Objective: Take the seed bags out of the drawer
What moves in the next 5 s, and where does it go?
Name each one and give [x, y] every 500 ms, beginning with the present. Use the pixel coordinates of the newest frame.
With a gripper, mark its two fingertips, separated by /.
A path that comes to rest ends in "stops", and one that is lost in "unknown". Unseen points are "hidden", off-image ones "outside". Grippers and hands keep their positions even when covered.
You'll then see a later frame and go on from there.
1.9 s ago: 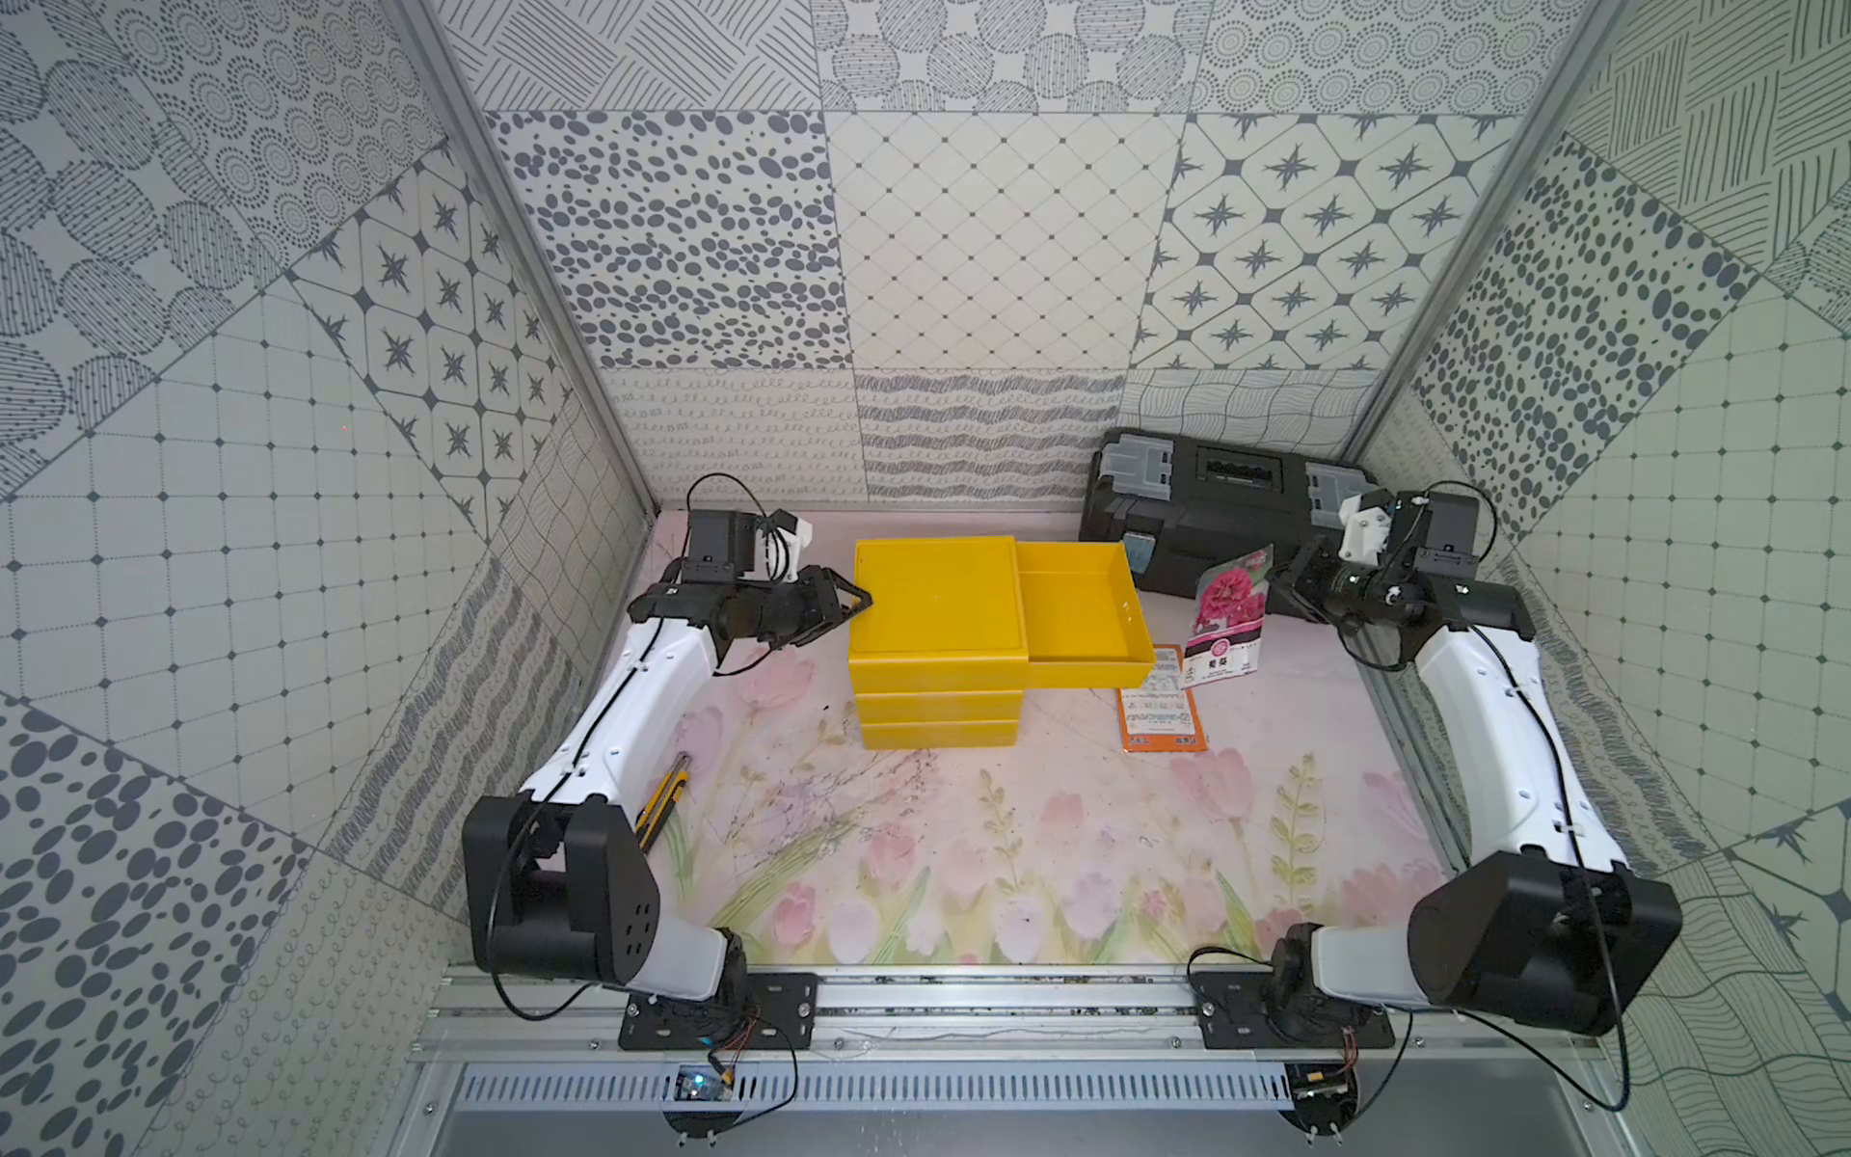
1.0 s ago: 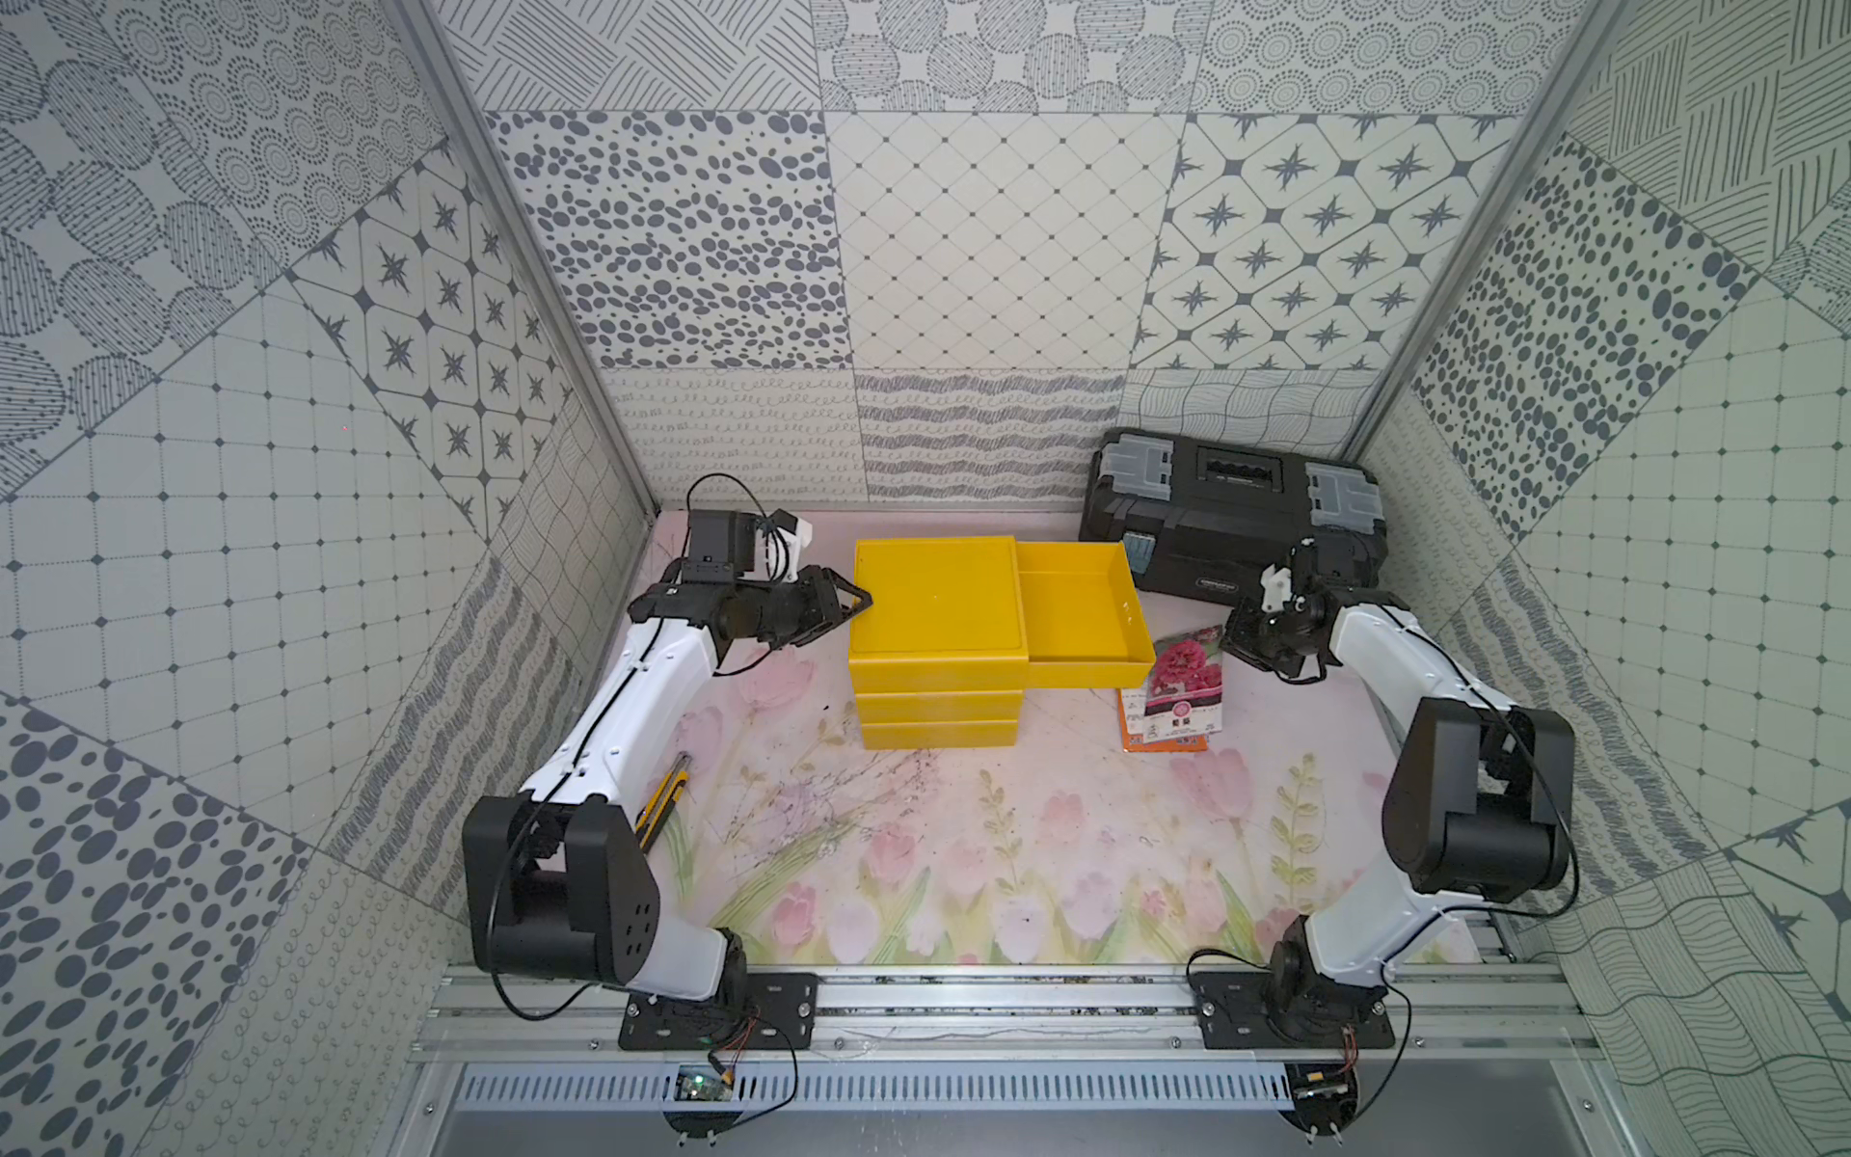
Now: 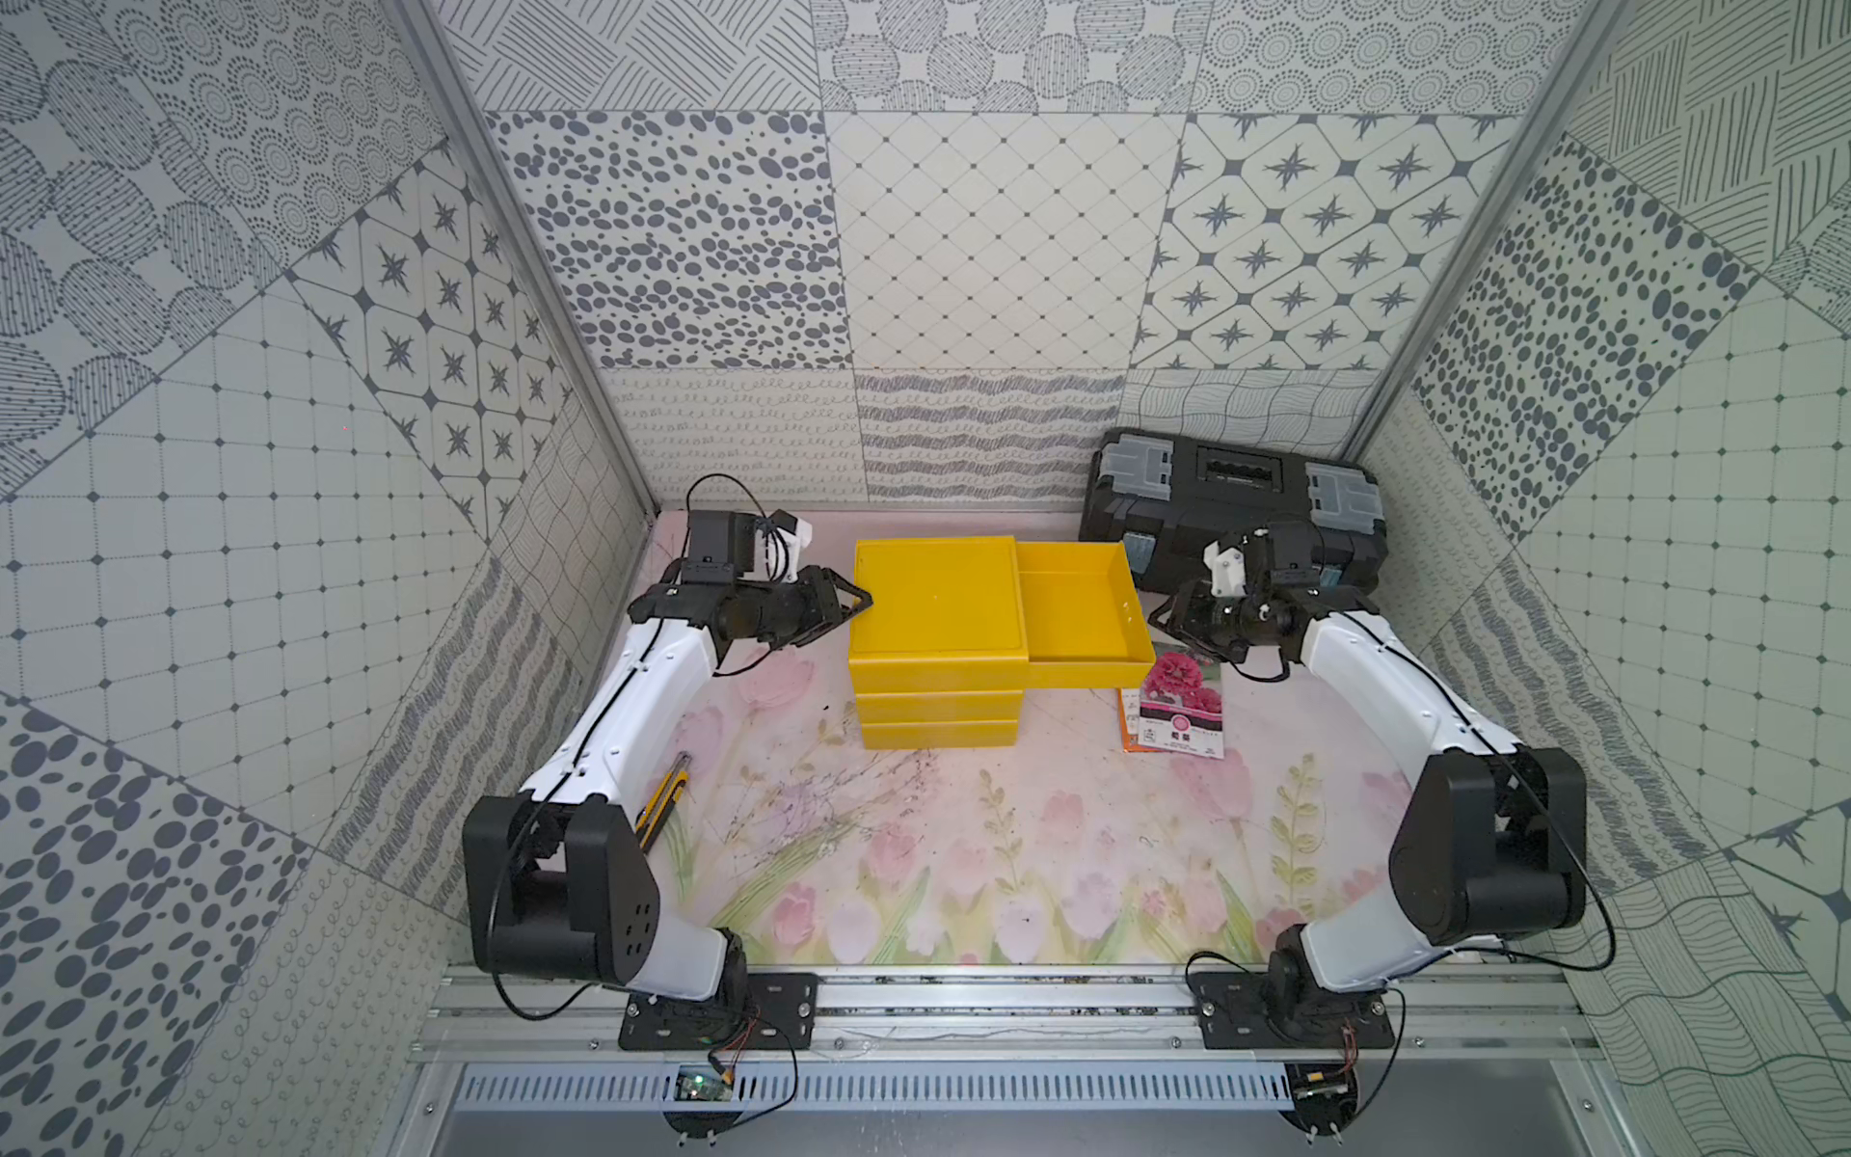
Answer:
yellow top drawer: [1079, 613] [1064, 613] [998, 613] hidden hidden hidden hidden hidden hidden hidden hidden
right gripper: [1151, 613]/[1151, 622] [1131, 602]/[1131, 610] [1070, 599]/[1070, 607] [1034, 606]/[1034, 615] [1029, 605]/[1029, 613] [1044, 618]/[1044, 628] [1024, 636]/[1024, 648] [1053, 635]/[1053, 647] [1082, 634]/[1082, 646] [1111, 633]/[1111, 645] [1116, 628]/[1116, 642]

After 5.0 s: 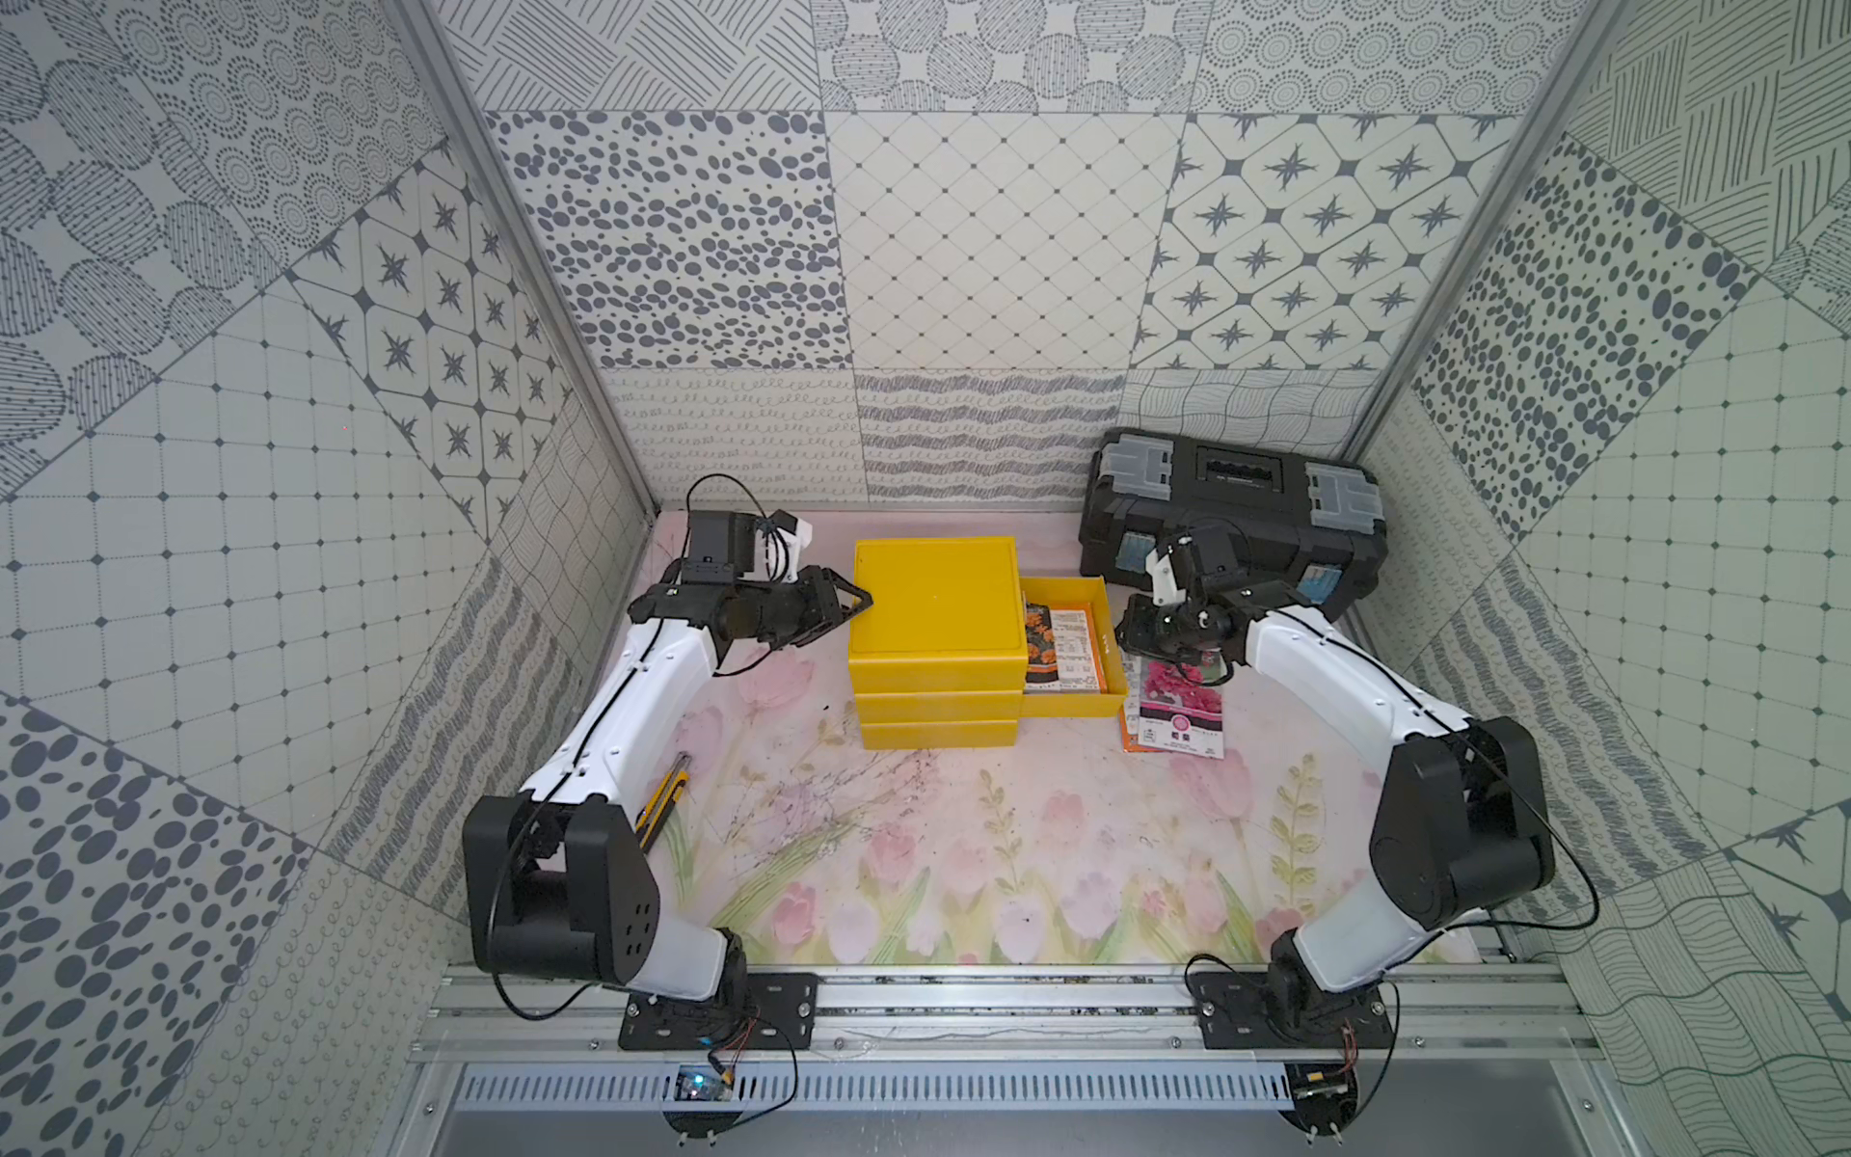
orange marigold seed bag: [1021, 648] [1021, 648] [1021, 648] [1021, 648] [1021, 648] [1015, 646] [1014, 639] [1043, 630] [1114, 623] [1198, 626] [1201, 661]
right gripper: [1116, 628]/[1116, 642] [1105, 584]/[1105, 605] [1055, 605]/[1055, 630] [1031, 608]/[1033, 638] [1027, 607]/[1028, 639] [1025, 615]/[1025, 634] [1028, 615]/[1028, 625] [1062, 605]/[1062, 613] [1143, 591]/[1143, 600] [1232, 596]/[1232, 604] [1231, 623]/[1231, 631]

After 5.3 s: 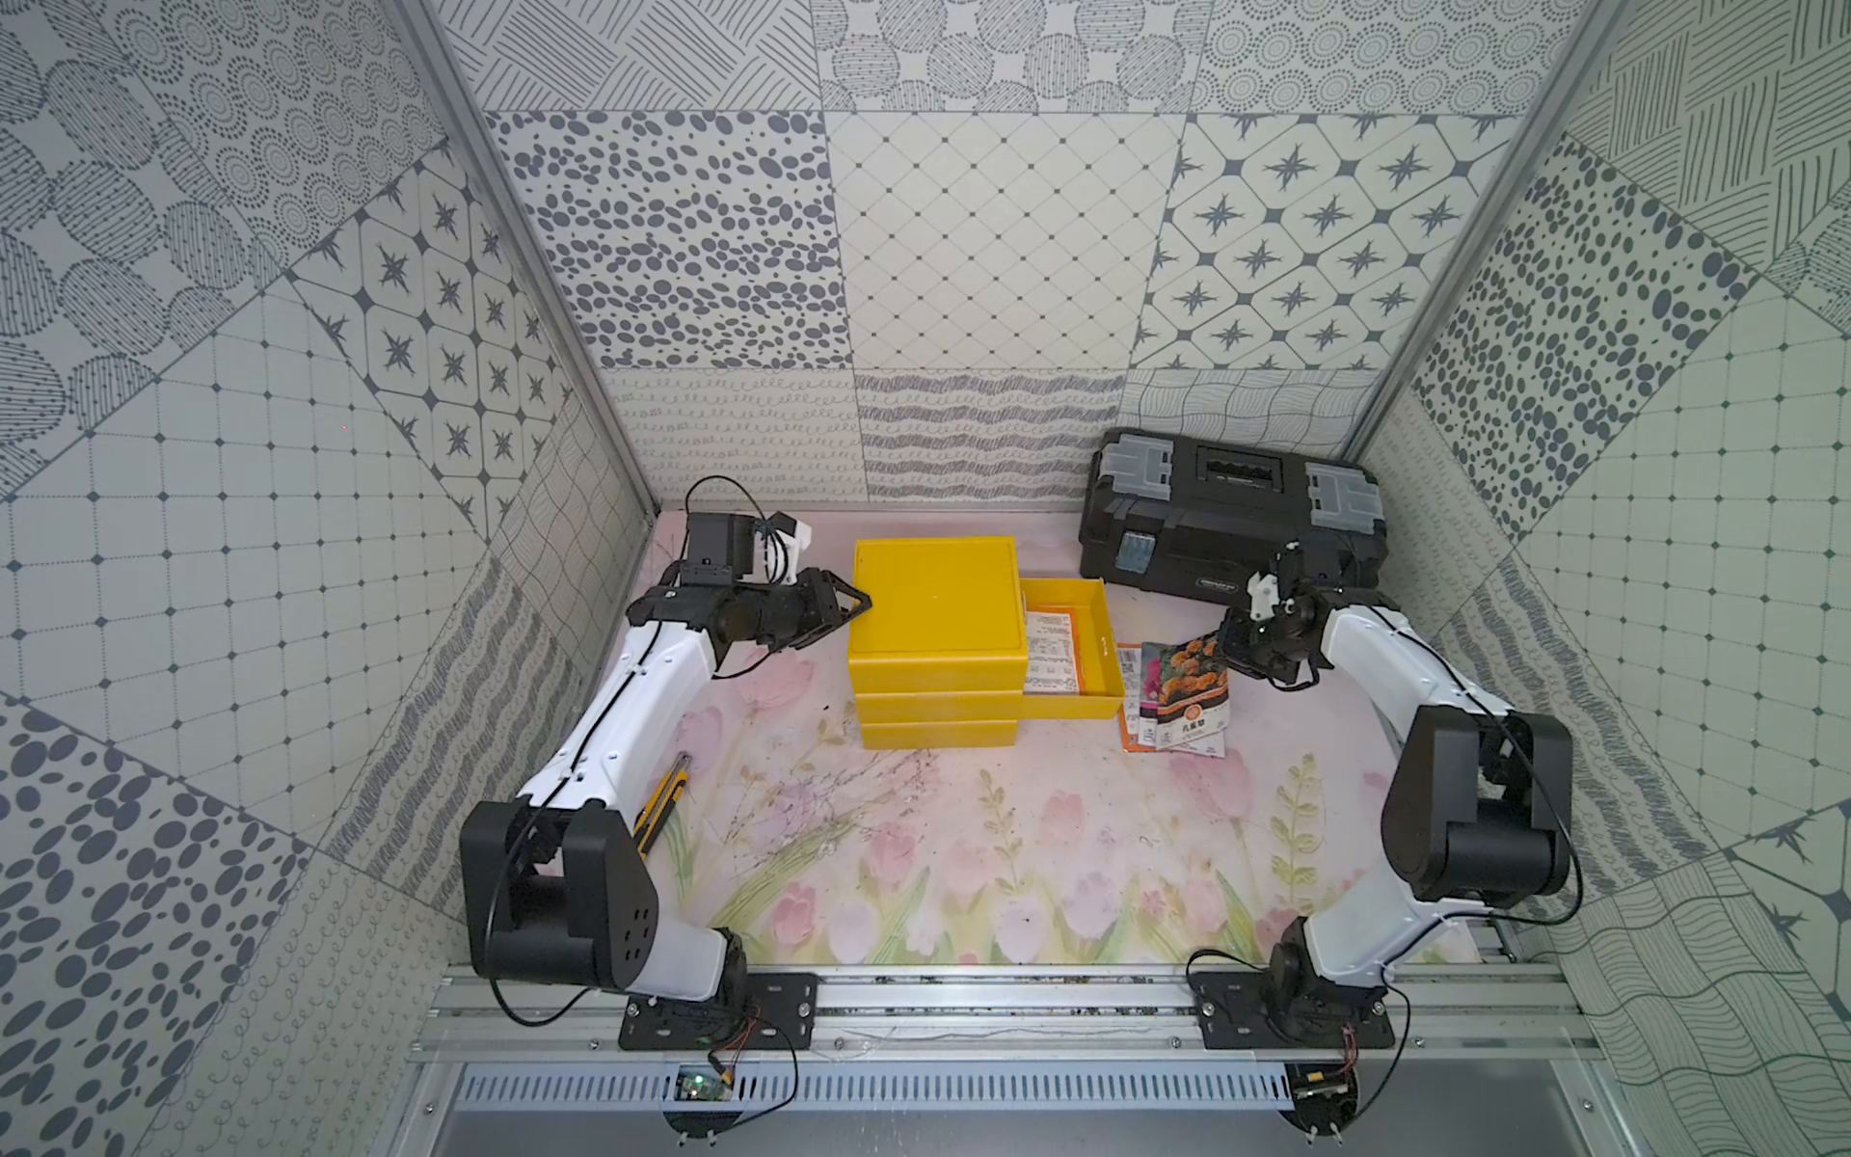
right gripper: [1212, 642]/[1212, 651] [1235, 636]/[1229, 668] [1166, 606]/[1161, 634] [1088, 599]/[1083, 628] [1046, 607]/[1043, 642] [1029, 605]/[1029, 643] [1026, 602]/[1026, 638] stops

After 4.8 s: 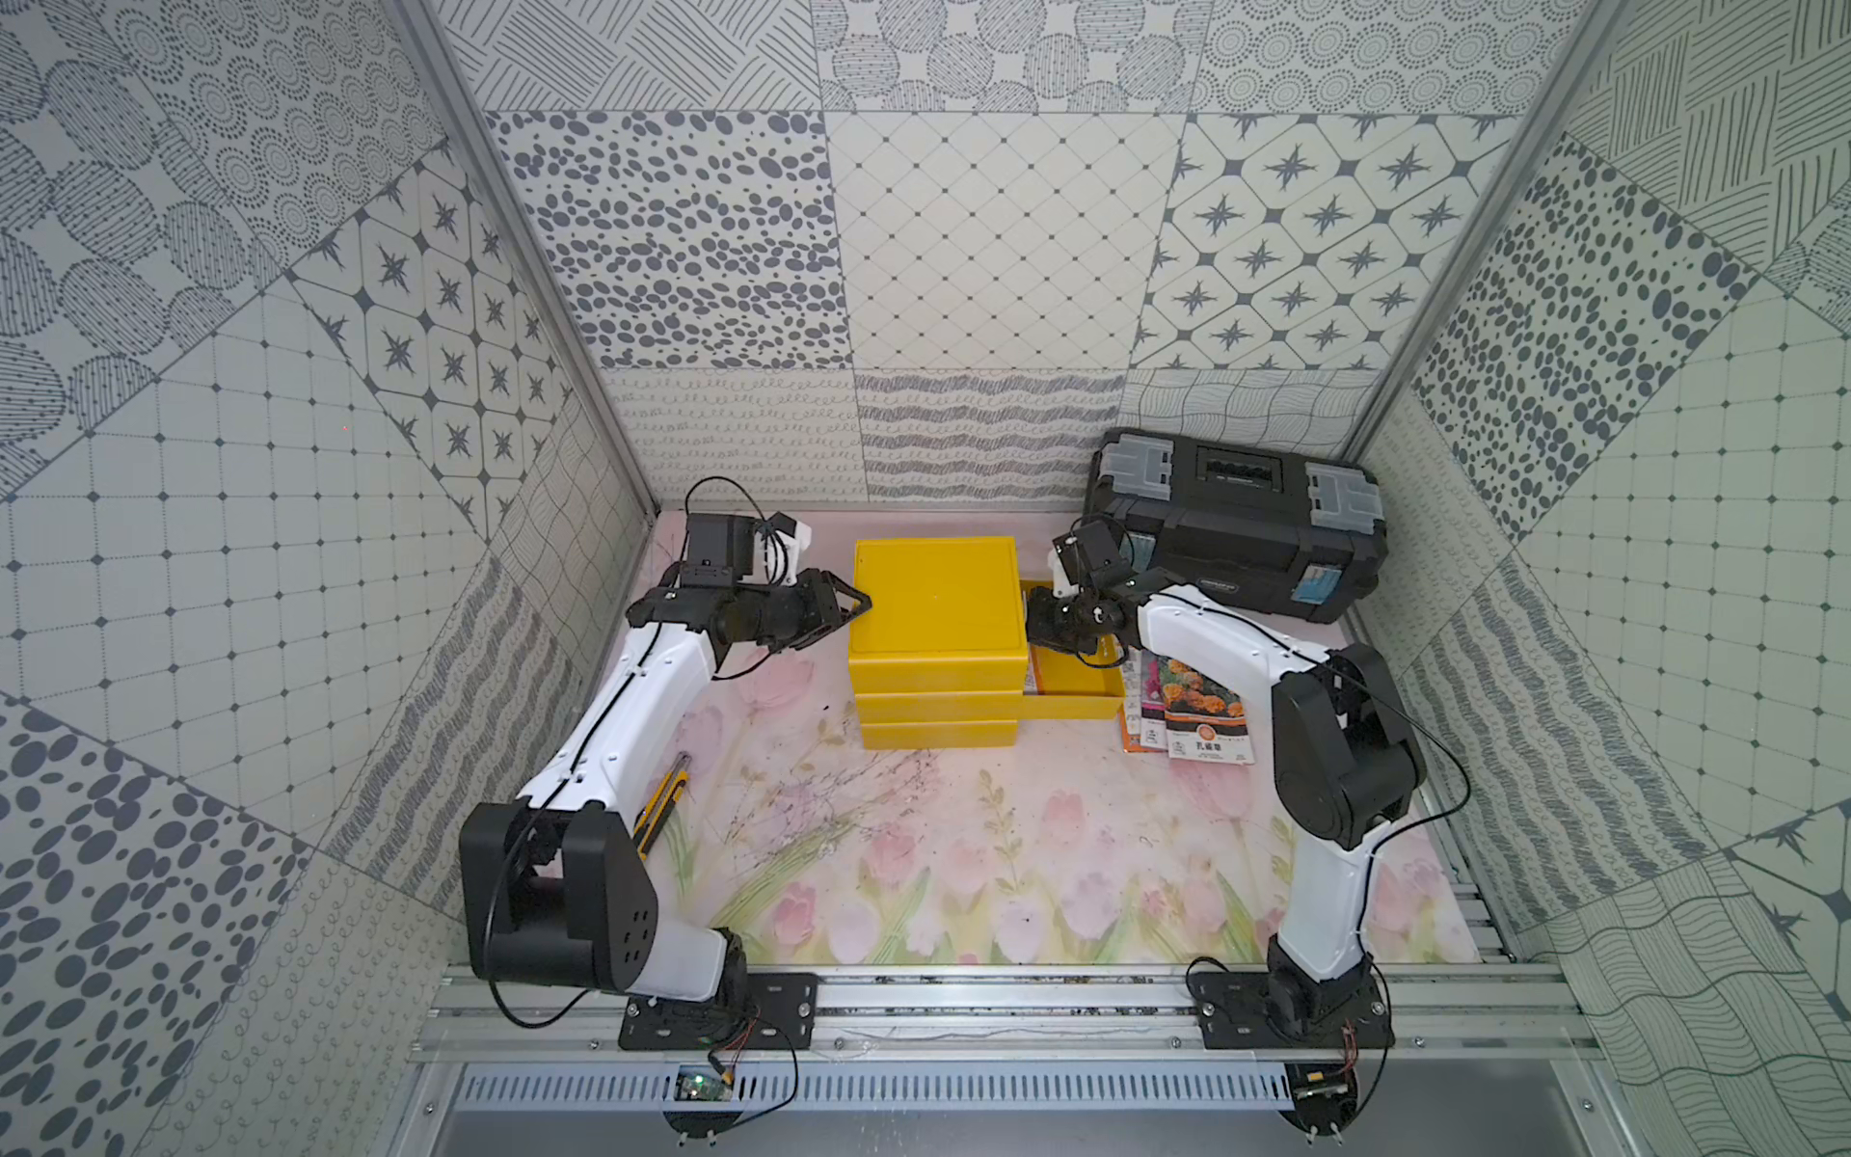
orange and white seed bag: [1006, 648] [1009, 643] [1037, 640] [1092, 635] [1155, 651] [1203, 679] [1206, 705] stops
right gripper: [1024, 610]/[1024, 628] [1026, 618]/[1026, 628] [1057, 605]/[1057, 614] [1120, 593]/[1120, 602] [1188, 605]/[1188, 613] [1233, 628]/[1233, 638] [1253, 635]/[1247, 659] [1208, 639]/[1207, 650] [1133, 632]/[1133, 640] [1100, 631]/[1100, 639] [1068, 631]/[1068, 640]

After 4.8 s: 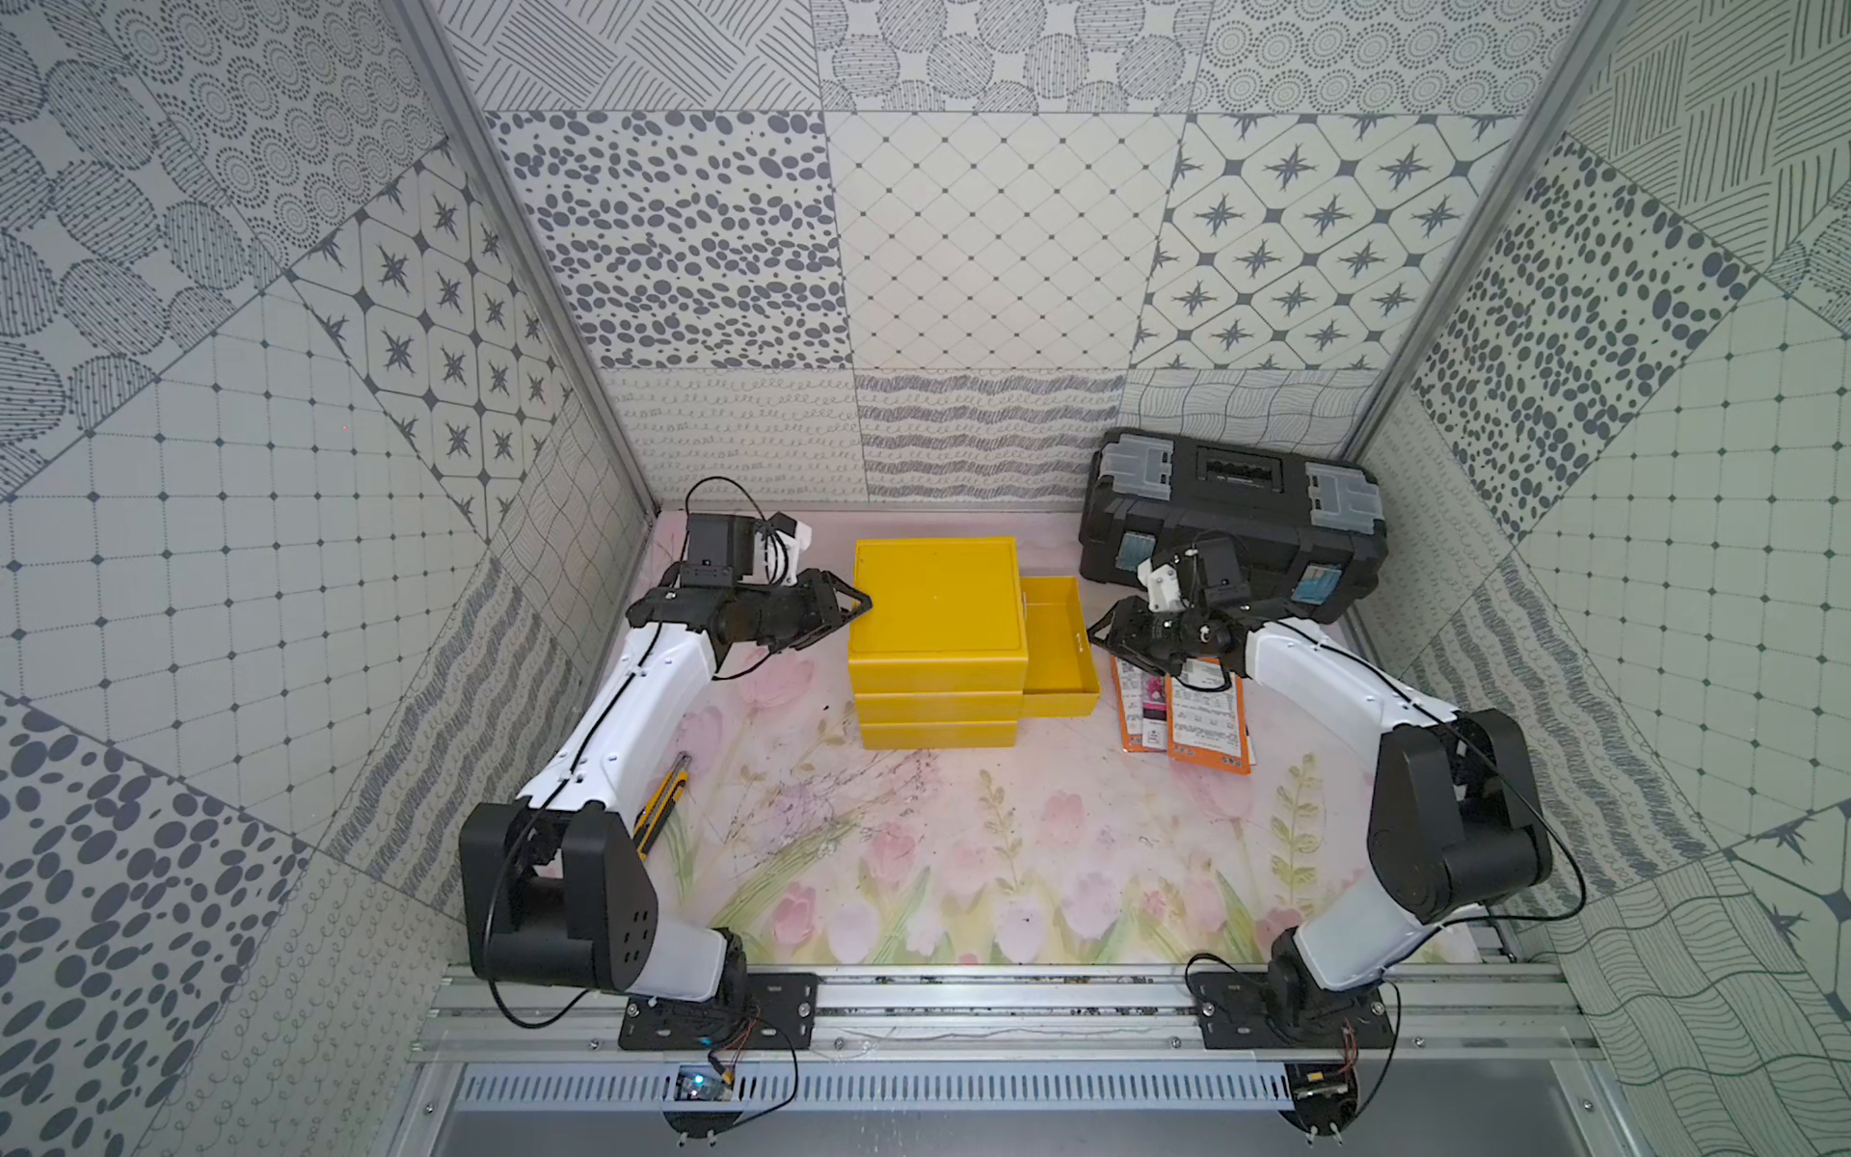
right gripper: [1087, 631]/[1087, 639] [1046, 632]/[1046, 641] [1024, 628]/[1024, 636] [1039, 627]/[1039, 636] [1037, 657]/[1037, 667] [1022, 659]/[1022, 675] [1023, 650]/[1023, 665] [1053, 647]/[1053, 660] [1094, 647]/[1094, 658] [1118, 646]/[1118, 658] [1096, 632]/[1094, 643]

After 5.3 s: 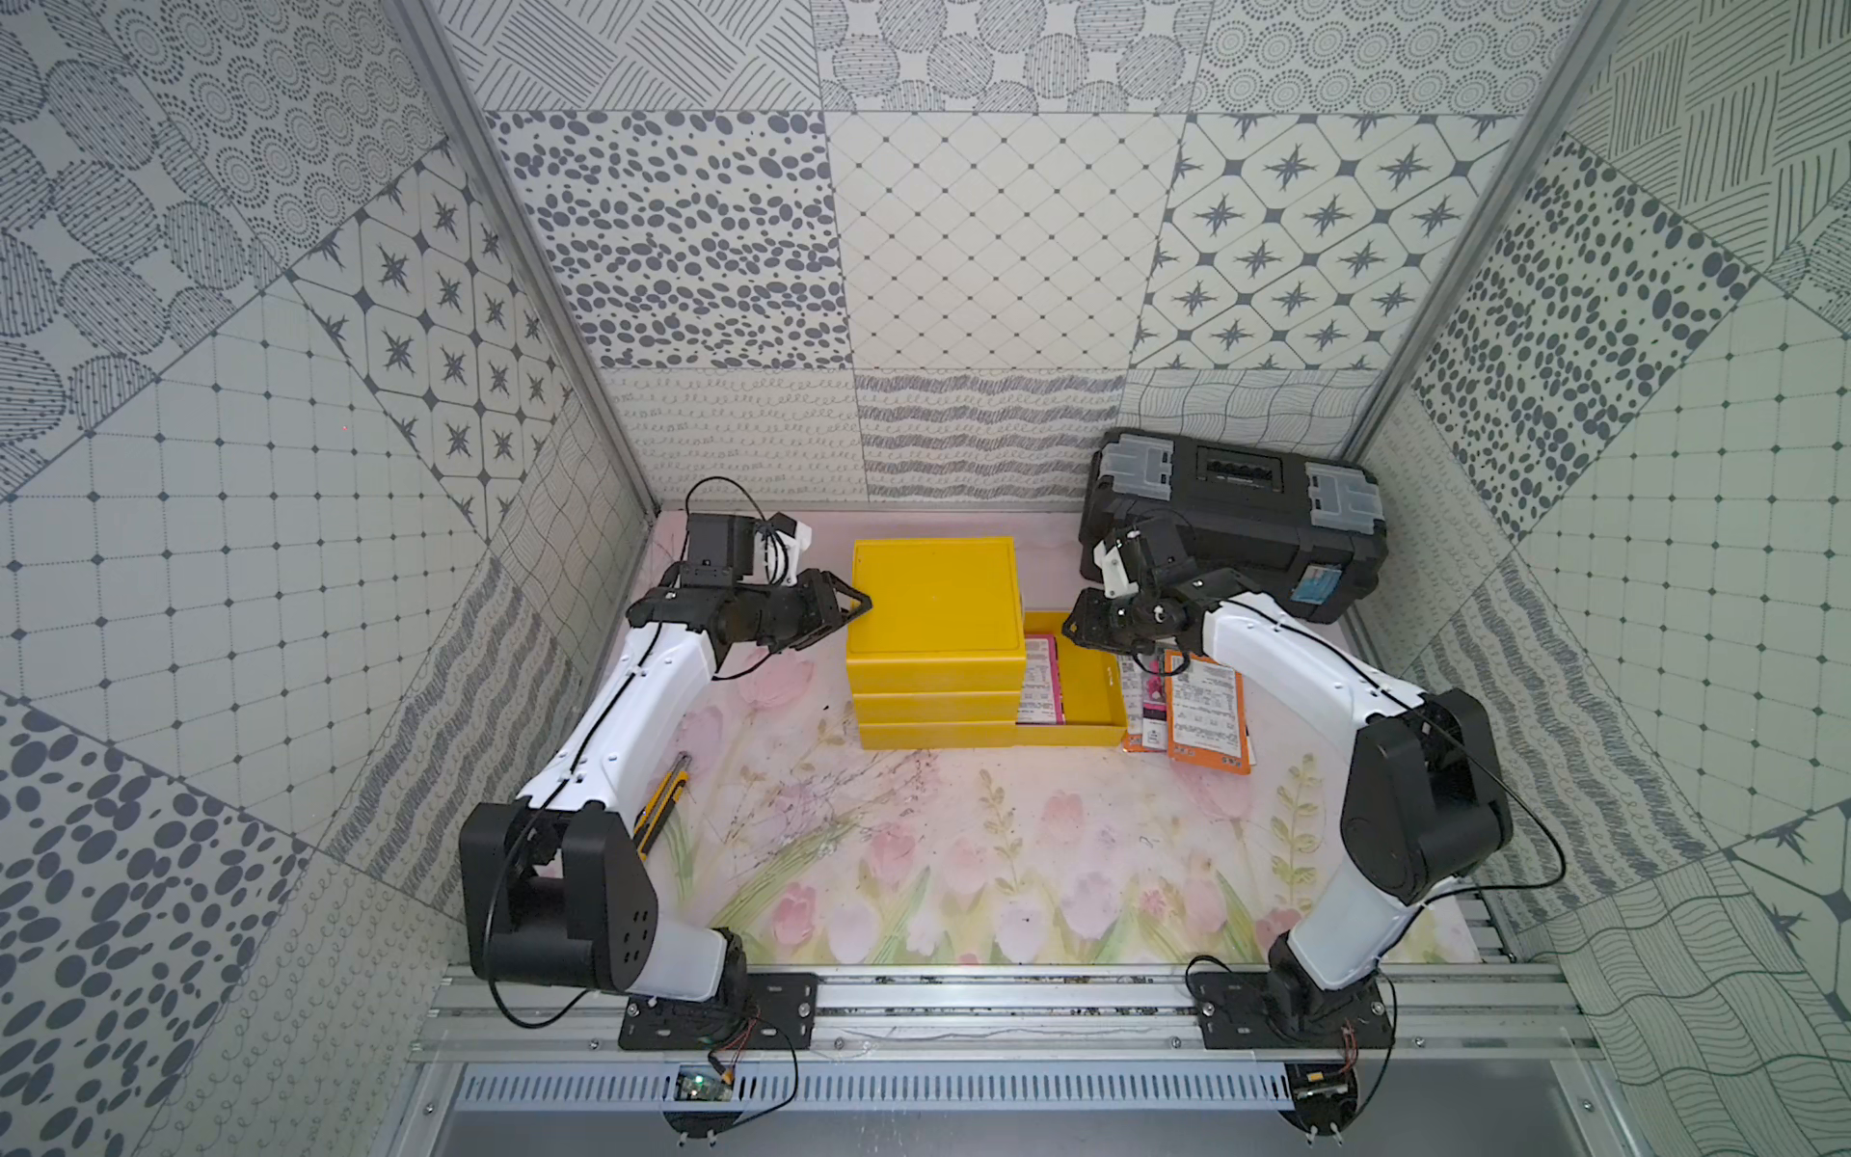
pink and white seed bag: [1018, 680] [1017, 680] [1015, 680] [1004, 680] [996, 680] [1015, 668] [1095, 660] [1188, 653] [1179, 640] stops
right gripper: [1064, 622]/[1061, 633] [1053, 635]/[1049, 649] [1041, 648]/[1035, 665] [1034, 655]/[1030, 670] [1032, 659]/[1030, 669] [1051, 637]/[1050, 645] [1123, 627]/[1123, 635] [1209, 624]/[1209, 633] [1210, 653]/[1205, 667] [1150, 650]/[1147, 662] [1048, 645]/[1042, 662]

